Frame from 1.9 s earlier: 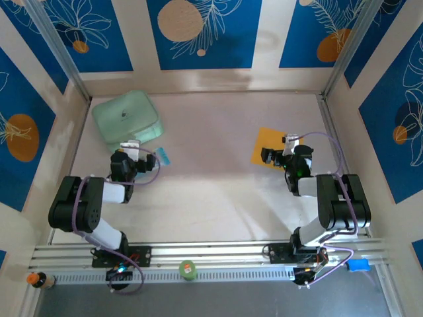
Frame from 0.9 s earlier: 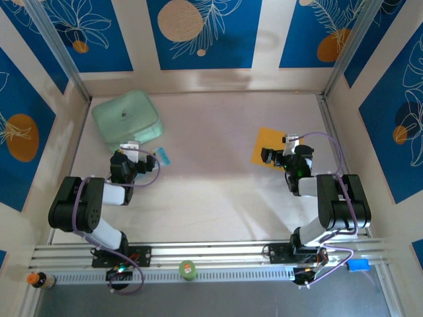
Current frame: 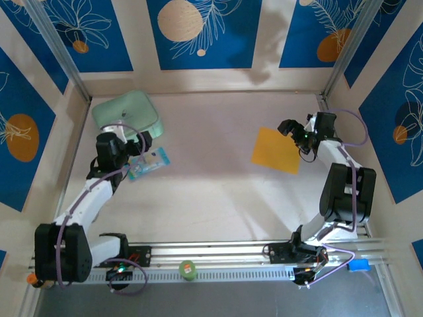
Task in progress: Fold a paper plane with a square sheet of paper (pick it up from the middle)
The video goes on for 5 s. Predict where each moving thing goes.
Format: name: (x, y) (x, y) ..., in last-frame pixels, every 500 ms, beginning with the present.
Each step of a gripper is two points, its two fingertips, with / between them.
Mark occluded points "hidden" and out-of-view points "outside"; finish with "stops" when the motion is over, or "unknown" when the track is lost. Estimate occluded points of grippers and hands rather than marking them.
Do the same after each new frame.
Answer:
orange square paper sheet: (278, 150) (278, 150) (274, 152) (262, 159) (248, 167) (224, 178) (219, 180) stops
robot's left gripper: (124, 139)/(145, 133) (156, 147)/(175, 144) (151, 147)/(171, 146) (153, 148)/(173, 148) (156, 149)/(175, 147) (159, 158)/(176, 154) (179, 169)/(193, 167) (209, 174)/(227, 173) (208, 178)/(228, 178) (206, 180)/(226, 181) (206, 180)/(225, 182)
robot's right gripper: (281, 129)/(296, 142) (271, 136)/(286, 149) (251, 152)/(268, 163) (229, 162)/(248, 172) (236, 165)/(253, 176) (205, 186)/(225, 190) (226, 166)/(248, 171) (256, 171)/(274, 181) (249, 175)/(267, 184) (247, 175)/(264, 184) (246, 173)/(264, 182)

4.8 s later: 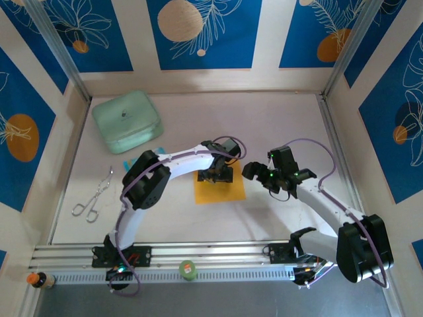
orange square paper sheet: (219, 180) (218, 181) (218, 182) (218, 182) (217, 182) (220, 181) (226, 178) (232, 175) (235, 177) (237, 179) (239, 186)
robot's left gripper: (206, 180)/(225, 181) (206, 180)/(225, 184) (206, 180)/(227, 183) (206, 180)/(226, 183) (206, 180)/(224, 183) (211, 182)/(221, 183) (219, 176)/(226, 174) (225, 176)/(230, 172) (223, 180)/(227, 177) (231, 179)/(234, 177) (232, 185)/(235, 183)
robot's right gripper: (246, 173)/(264, 182) (247, 173)/(265, 182) (245, 174)/(264, 182) (245, 176)/(263, 184) (248, 175)/(269, 182) (247, 172)/(263, 182) (247, 171)/(261, 182) (245, 167)/(256, 177) (244, 168)/(254, 178) (249, 168)/(260, 178) (251, 169)/(261, 179)

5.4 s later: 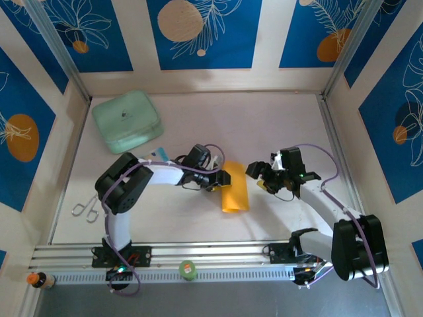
orange square paper sheet: (234, 187) (228, 187) (224, 188) stops
robot's left gripper: (223, 187)/(231, 184) (213, 187)/(222, 186) (208, 187)/(217, 186) stops
robot's right gripper: (247, 173)/(258, 182) (241, 174)/(251, 182) (236, 176)/(245, 183) (233, 178)/(241, 183) (231, 178)/(238, 182) (231, 178)/(238, 183) (229, 180)/(235, 184) (232, 177)/(238, 182) (233, 176)/(240, 180) stops

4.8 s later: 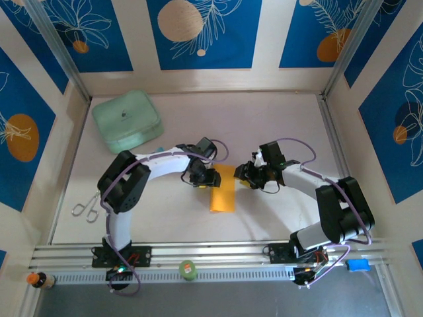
robot's left gripper: (206, 186)/(216, 186) (205, 186)/(216, 187) (205, 186)/(216, 187) (205, 186)/(216, 187) (205, 186)/(216, 187) (205, 186)/(216, 187) (205, 185)/(217, 186) (214, 170)/(217, 169) (221, 173)/(221, 173) (214, 182)/(214, 181) (213, 178)/(214, 178)
robot's right gripper: (235, 177)/(241, 181) (236, 176)/(242, 181) (236, 176)/(242, 181) (236, 177)/(241, 181) (233, 183)/(234, 183) (229, 183)/(229, 183) (229, 184)/(229, 184) (226, 181)/(227, 181) stops

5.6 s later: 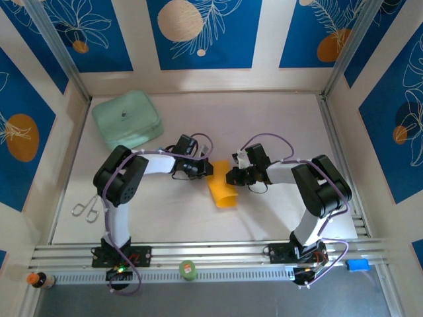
robot's left gripper: (213, 174)/(214, 174) (214, 170)/(214, 170) (211, 166)/(212, 165) (207, 162)/(208, 161) (209, 166)/(211, 165) (217, 179)/(218, 178) (213, 186)/(215, 185) (215, 181)/(216, 181) (213, 192)/(214, 192) (213, 189)/(214, 188) (212, 195)/(213, 195)

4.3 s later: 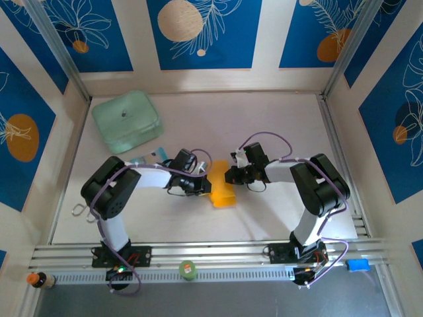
robot's left gripper: (211, 192)/(212, 192) (216, 189)/(217, 189) (211, 195)/(212, 195) (217, 193)/(218, 193) (213, 200)/(214, 200) (217, 198)/(217, 198) (212, 205)/(213, 205) (210, 210)/(211, 211) (211, 182)/(213, 182) (214, 169)/(216, 168) (212, 171)/(214, 170)
robot's right gripper: (226, 180)/(226, 180) (226, 179)/(226, 179) (226, 179)/(226, 179) (226, 179)/(226, 179) (225, 180)/(225, 180) (225, 180)/(225, 180) (225, 180)/(226, 180) (225, 180)/(225, 180) (225, 176)/(227, 176) (231, 181)/(238, 184) (228, 194)/(236, 198)

